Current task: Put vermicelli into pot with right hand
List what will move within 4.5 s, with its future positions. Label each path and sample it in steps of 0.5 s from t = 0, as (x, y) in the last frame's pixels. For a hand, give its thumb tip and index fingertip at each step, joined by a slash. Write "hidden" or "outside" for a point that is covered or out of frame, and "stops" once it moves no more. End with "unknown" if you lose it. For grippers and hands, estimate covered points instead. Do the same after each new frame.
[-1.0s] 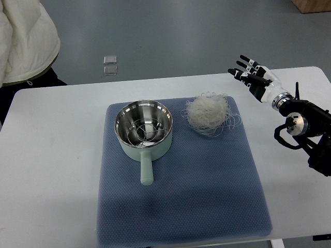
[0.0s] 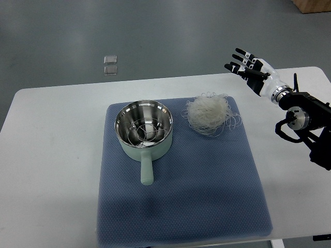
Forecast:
white vermicelli bundle: (209, 113) (209, 113) (209, 113) (204, 103) (199, 92) (194, 82) (147, 82) (140, 101) (142, 123) (142, 123)
black and white robot hand: (232, 71)/(225, 66) (211, 74)/(217, 70) (202, 102)/(191, 69) (201, 95)/(192, 66) (200, 88)/(194, 63) (200, 81)/(195, 60) (156, 80)/(146, 54) (159, 82)/(148, 49) (174, 84)/(162, 43) (223, 73)/(215, 62)

